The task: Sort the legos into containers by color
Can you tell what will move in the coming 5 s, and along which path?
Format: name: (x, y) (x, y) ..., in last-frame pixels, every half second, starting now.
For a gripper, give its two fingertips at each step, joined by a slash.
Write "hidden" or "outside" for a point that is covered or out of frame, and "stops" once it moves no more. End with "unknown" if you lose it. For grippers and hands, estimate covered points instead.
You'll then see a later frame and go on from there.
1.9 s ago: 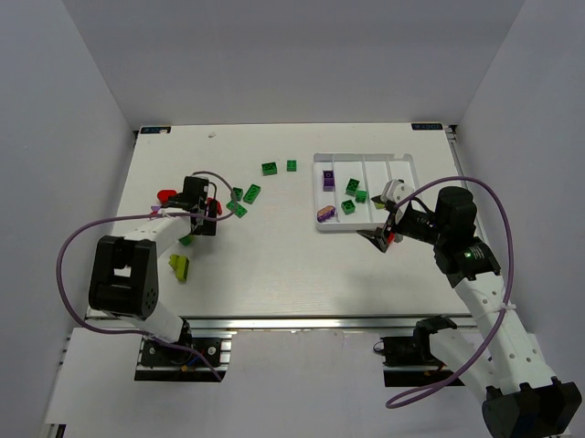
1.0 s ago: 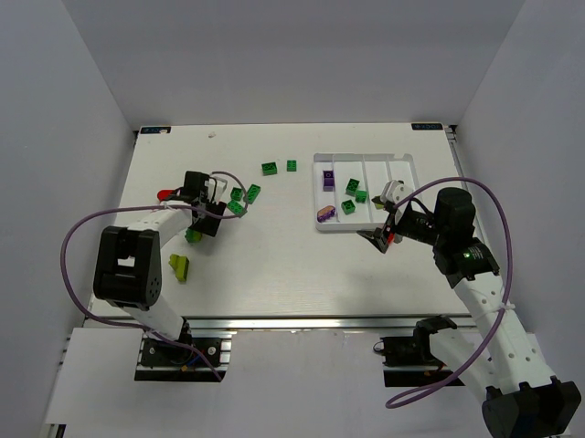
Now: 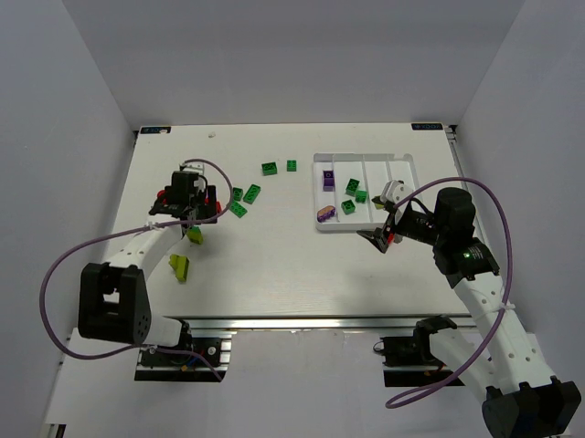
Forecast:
small green lego brick: (192, 233) hidden hidden hidden hidden hidden hidden hidden (313, 244) (326, 246) (332, 244)
lime lego brick: (196, 235) (196, 235) (196, 235) (197, 235) (198, 235) hidden hidden hidden hidden (327, 249) (327, 247)
robot's left gripper: (182, 215)/(209, 214) (186, 233)/(212, 232) (183, 236)/(207, 235) (189, 235)/(206, 234) (190, 238)/(210, 236) (191, 240)/(208, 238) (195, 237)/(210, 236) (236, 234)/(250, 237) (293, 243)/(303, 253) (319, 243)/(327, 256) (324, 243)/(331, 257)
robot's right gripper: (357, 230)/(371, 201) (356, 230)/(371, 201) (356, 229)/(371, 201) (356, 229)/(371, 201) (356, 229)/(371, 201) (356, 230)/(370, 201) (356, 230)/(370, 201) (350, 233)/(362, 206) (331, 231)/(343, 220) (324, 231)/(337, 227) (321, 235)/(333, 232)

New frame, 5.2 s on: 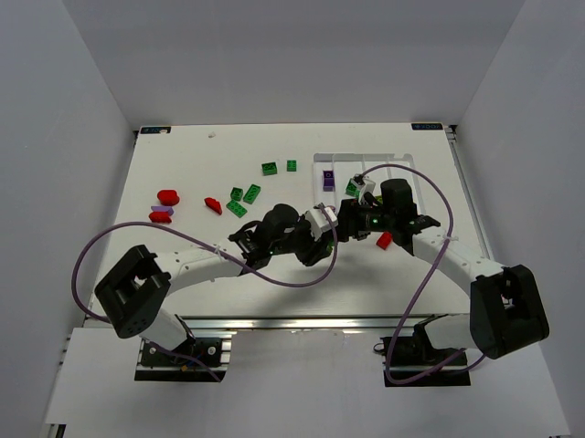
small green lego brick: (332, 244) (332, 241) (333, 239) hidden hidden hidden (361, 214) stops
lime lego brick: (327, 246) (328, 244) (327, 241) (323, 228) (324, 227) (329, 225) (329, 225) (356, 211) (386, 194) (389, 200) (389, 201)
robot's left gripper: (324, 240)/(331, 253) (322, 236)/(330, 250) (320, 236)/(327, 247) (314, 233)/(319, 239) (317, 233)/(321, 239) (321, 230)/(325, 236) (320, 232)/(324, 238) (354, 216)/(358, 220) (381, 197)/(389, 203) (376, 189)/(387, 196) (270, 152)/(294, 157)
robot's right gripper: (321, 235)/(333, 232) (324, 234)/(330, 232) (326, 231)/(332, 229) (328, 230)/(334, 228) (348, 214)/(356, 213) (352, 187)/(362, 186) (346, 199)/(363, 196) (420, 155)/(420, 155) (429, 161)/(429, 161) (422, 166)/(431, 163) (377, 196)/(391, 176)

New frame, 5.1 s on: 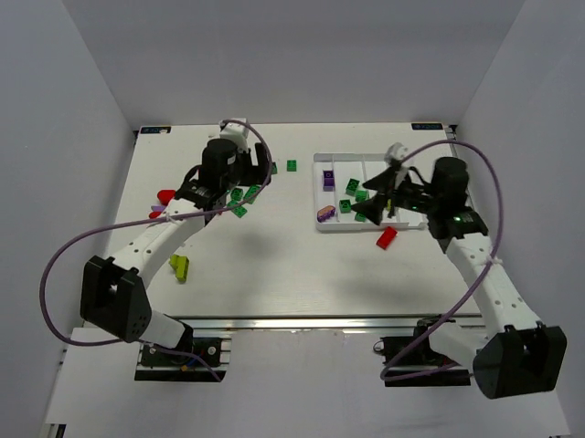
robot's left gripper: (246, 167)/(273, 168) (235, 193)/(258, 195) (231, 196)/(253, 199) (205, 214)/(233, 208) (176, 248)/(202, 235) (222, 190)/(245, 191) (226, 182)/(244, 185) (231, 190)/(246, 193) (233, 192)/(242, 194) (240, 188)/(249, 190) (251, 196)/(260, 199)
robot's right gripper: (351, 204)/(362, 185) (344, 215)/(348, 209) (350, 211)/(354, 204) (350, 209)/(355, 202) (352, 207)/(358, 198) (351, 208)/(357, 199) stops

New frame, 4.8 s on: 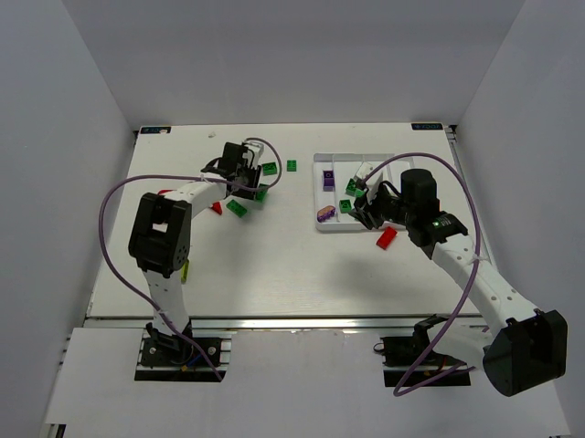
square green lego brick: hidden hidden hidden hidden hidden (273, 194) (273, 194) (273, 194) (273, 194) hidden (342, 183)
long green lego brick: (261, 193) (265, 201) (266, 204) (266, 204) (266, 204) (277, 206) stops
robot's left gripper: (247, 192)/(256, 194) (250, 197)/(261, 200) (249, 197)/(261, 201) (251, 197)/(260, 200) (251, 197)/(260, 200) (263, 192)/(267, 193) (261, 185)/(282, 192) (266, 190)/(283, 194) (279, 192)/(287, 194) (342, 178)/(350, 181) (333, 172)/(355, 180)
robot's right gripper: (348, 211)/(354, 202) (348, 211)/(354, 202) (348, 211)/(354, 202) (348, 212)/(353, 202) (348, 212)/(354, 202) (348, 212)/(354, 202) (348, 211)/(354, 202) (348, 211)/(354, 202) (351, 207)/(356, 200) (377, 183)/(377, 183) (377, 183)/(377, 183)

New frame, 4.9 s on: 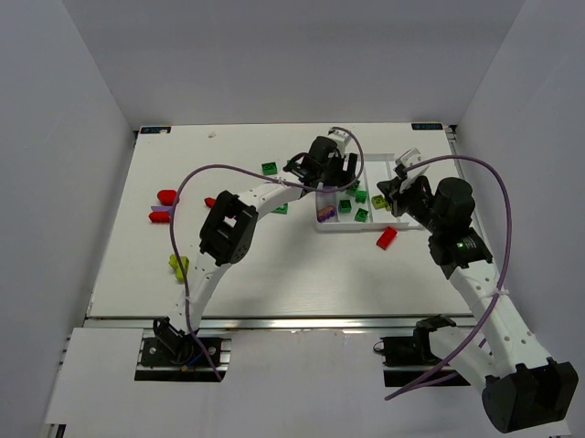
long green lego brick: (277, 208) (277, 208) (277, 208) hidden hidden (288, 214) (335, 157) (343, 155) (349, 170) stops
robot's left gripper: (333, 173)/(355, 180) (293, 162)/(320, 171) (251, 184)/(268, 188) (227, 171)/(256, 174) (228, 172)/(257, 174) (228, 171)/(257, 174) (233, 172)/(261, 176) (235, 173)/(264, 177) (239, 176)/(269, 182) (253, 188)/(277, 192) (262, 173)/(288, 173)
robot's right gripper: (378, 183)/(378, 183) (341, 229)/(352, 201) (283, 216)/(290, 192) (271, 210)/(279, 189) (274, 212)/(278, 200) (284, 220)/(287, 213) (330, 159)/(337, 155) (338, 158)/(345, 155) (343, 164)/(354, 160) (339, 176)/(352, 166) (342, 204)/(352, 189)

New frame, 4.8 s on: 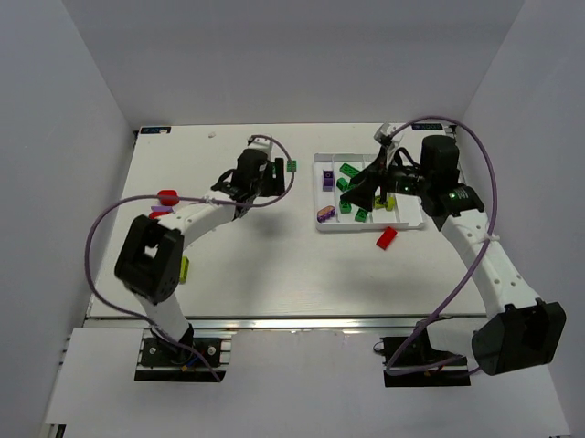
robot's left gripper: (259, 182)/(283, 183) (258, 169)/(282, 167) (256, 168)/(276, 167) (261, 169)/(274, 168) (280, 153)/(294, 153) (331, 157)/(344, 161) (336, 162)/(351, 167) (339, 160)/(340, 160) (273, 153)/(288, 153) (283, 156)/(300, 157) (286, 158)/(301, 158)
robot's right gripper: (340, 195)/(350, 180) (342, 205)/(353, 189) (342, 202)/(354, 185) (342, 202)/(354, 185) (352, 190)/(352, 190) (359, 185)/(359, 185) stops

